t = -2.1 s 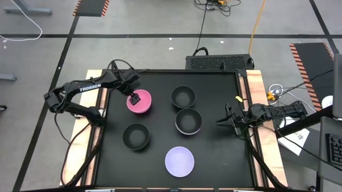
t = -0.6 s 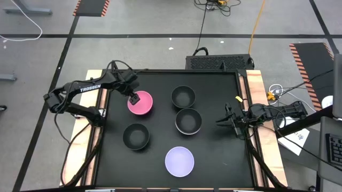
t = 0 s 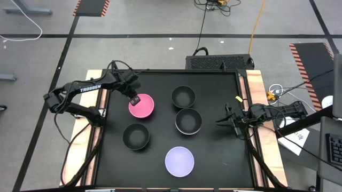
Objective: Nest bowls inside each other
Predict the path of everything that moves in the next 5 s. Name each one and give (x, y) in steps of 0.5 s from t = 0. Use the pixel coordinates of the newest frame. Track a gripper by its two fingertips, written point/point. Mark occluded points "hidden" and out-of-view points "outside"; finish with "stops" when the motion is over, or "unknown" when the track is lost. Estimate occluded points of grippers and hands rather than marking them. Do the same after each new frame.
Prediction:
pink bowl: (141, 106) (146, 103) (146, 105) (141, 109) (141, 119) (136, 116) (138, 121) (143, 127) (150, 133) (157, 131) (166, 122)
left gripper: (137, 99)/(136, 98) (141, 97)/(140, 96) (142, 95)/(142, 94) (139, 98)/(139, 97) (139, 106)/(139, 105) (132, 102)/(132, 101) (134, 106)/(134, 105) (140, 112)/(141, 110) (149, 118)/(149, 116) (157, 116)/(158, 115) (166, 108)/(166, 106)

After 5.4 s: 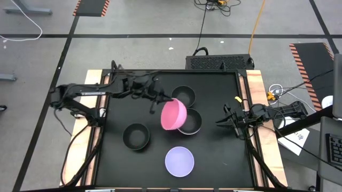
pink bowl: (174, 114) (186, 117) (187, 116) (186, 117) (184, 118) (182, 119) (179, 120) (176, 121) (174, 121) (176, 123) (175, 124)
black bowl: (189, 121) (189, 121) (189, 121) (187, 121) (185, 120) (182, 120) (179, 121) (176, 121) (174, 122) (176, 123) (175, 124)
pale lilac bowl: (189, 122) (189, 122) (189, 122) (187, 122) (184, 121) (182, 122) (179, 122) (176, 123) (174, 123) (176, 124) (175, 125)
left gripper: (173, 101)/(174, 99) (188, 105)/(188, 103) (188, 105)/(189, 103) (187, 106)/(187, 105) (185, 108)/(185, 107) (182, 110)/(182, 108) (178, 111)/(178, 109) (175, 111)/(175, 110) stops

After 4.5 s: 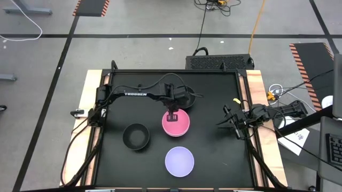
left gripper: (175, 112)/(175, 110) (174, 113)/(174, 111) (173, 114)/(173, 111) (173, 116)/(174, 110) (173, 115)/(174, 108) (174, 113)/(175, 105) (179, 120)/(183, 111) (162, 103)/(162, 95) (148, 107)/(149, 99) (145, 114)/(146, 106) (141, 111)/(141, 103)

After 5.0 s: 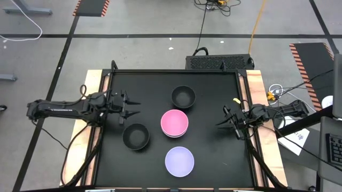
left gripper: (141, 111)/(141, 103) (136, 111)/(135, 103) (135, 116)/(135, 108) (136, 117)/(136, 109) stops
right gripper: (217, 128)/(215, 125) (217, 128)/(215, 125) (218, 127)/(216, 124) (217, 125)/(216, 121) (213, 113)/(213, 110) (208, 107)/(208, 103) (203, 97)/(204, 92) (198, 92)/(201, 87) (195, 92)/(198, 87) (193, 93)/(197, 88) (192, 93)/(195, 89)

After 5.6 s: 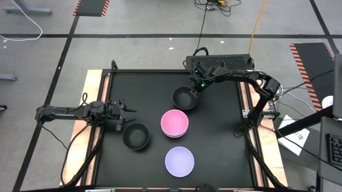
pink bowl: (174, 123) (174, 123) (174, 123) (174, 123) (174, 123) (175, 123) (177, 125) (183, 124) stops
black bowl: (185, 98) (186, 96) (185, 102) (182, 111) (179, 116) (179, 119) (180, 124) (183, 121) stops
black bowl: (174, 124) (174, 124) (174, 124) (174, 124) (174, 124) (175, 124) (177, 126) (183, 124) stops
pale lilac bowl: (174, 125) (174, 125) (174, 125) (174, 125) (174, 125) (175, 125) (177, 127) (182, 125) stops
right gripper: (192, 93)/(193, 91) (191, 90)/(193, 88) (189, 92)/(190, 90) (184, 98)/(185, 97) (181, 104)/(181, 102) (181, 108)/(181, 107) (182, 114)/(182, 113) (185, 112)/(185, 110) stops

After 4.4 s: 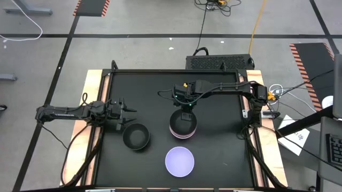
right gripper: (185, 113)/(185, 111) (184, 112)/(184, 109) (184, 114)/(184, 107) (184, 113)/(184, 106) (184, 112)/(183, 105) (183, 110)/(182, 103) (179, 105)/(178, 98) (189, 101)/(190, 94) (208, 105)/(208, 98) (210, 111)/(210, 105) (212, 115)/(211, 109)

